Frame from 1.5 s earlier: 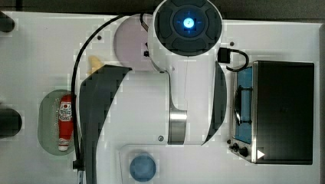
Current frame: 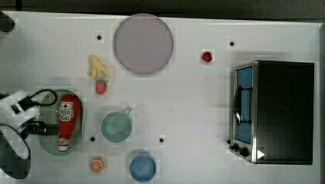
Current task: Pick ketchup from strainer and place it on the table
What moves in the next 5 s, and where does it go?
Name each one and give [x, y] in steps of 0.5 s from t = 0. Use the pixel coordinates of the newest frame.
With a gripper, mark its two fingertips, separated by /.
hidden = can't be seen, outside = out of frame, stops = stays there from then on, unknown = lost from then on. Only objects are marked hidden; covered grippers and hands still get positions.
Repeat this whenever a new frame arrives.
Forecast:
red ketchup bottle: [67, 121] [67, 121] [67, 121] [67, 121] [63, 120] [62, 116] [72, 102] [102, 92] [161, 91] hidden hidden
gripper: [53, 127]/[23, 123] [56, 123]/[28, 124] [64, 125]/[39, 126] [73, 127]/[51, 126] [70, 123]/[54, 123] [64, 122]/[48, 122] [57, 113]/[38, 110] [102, 93]/[85, 85] [173, 96]/[161, 83] [188, 109]/[177, 95] [178, 120]/[163, 103]

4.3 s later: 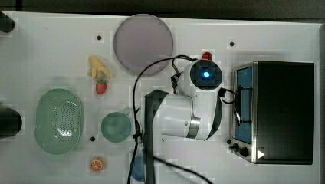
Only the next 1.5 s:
gripper: [188, 103]/[178, 90] [181, 120]/[168, 103] [177, 108]/[161, 89] [182, 81]/[157, 55]

